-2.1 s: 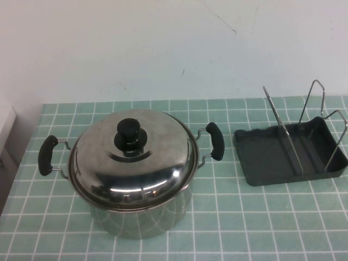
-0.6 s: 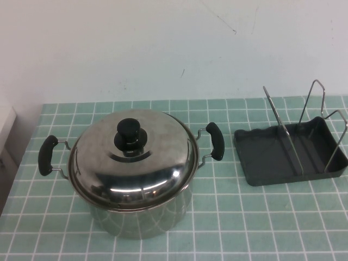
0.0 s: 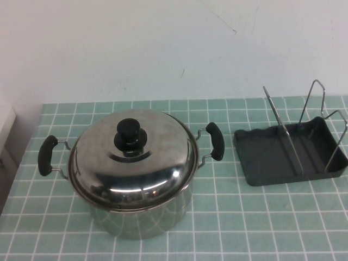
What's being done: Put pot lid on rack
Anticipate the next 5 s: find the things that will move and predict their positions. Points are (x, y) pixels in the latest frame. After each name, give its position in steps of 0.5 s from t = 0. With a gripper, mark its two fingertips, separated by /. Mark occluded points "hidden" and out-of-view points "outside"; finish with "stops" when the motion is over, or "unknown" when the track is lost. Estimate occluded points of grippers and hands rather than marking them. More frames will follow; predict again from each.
steel pot lid with black knob: (133, 159) (133, 159) (133, 159) (133, 159) (133, 156) (133, 134) (175, 101) (257, 93) (296, 98) (317, 83) (327, 66)
robot's left gripper: outside outside (82, 76)/(90, 79) (113, 105)/(139, 120) (132, 120)/(151, 136) (125, 95)/(139, 103) (129, 49)/(143, 53) (224, 20)/(243, 29) (273, 46)/(297, 63) (276, 78)/(315, 98) (260, 115)/(267, 121)
robot's right gripper: outside outside outside outside outside outside outside (343, 159)/(332, 147) outside outside outside

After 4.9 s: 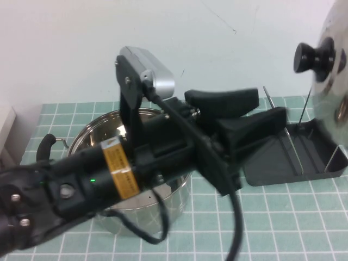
steel pot lid with black knob: (334, 71) (305, 59) (302, 99) (308, 105) stops
robot's left gripper: (263, 101)/(285, 115) (248, 188)/(249, 188) (247, 198)/(247, 198) (245, 199)/(245, 199) (220, 173)/(220, 173) (131, 87)/(131, 87) outside outside (54, 169)/(54, 169) (71, 170)/(71, 170) (72, 202)/(72, 203)
robot's right gripper: outside (282, 51)/(283, 51) (286, 92)/(287, 92) (292, 101)/(309, 97) (345, 23)/outside outside outside outside outside outside outside

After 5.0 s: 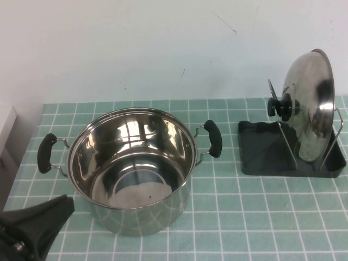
robot's left gripper: (72, 202)/(72, 203) (75, 205)/(75, 205) (74, 205)/(75, 205) (74, 205)/(74, 206) (74, 211)/(74, 211) outside outside outside stops

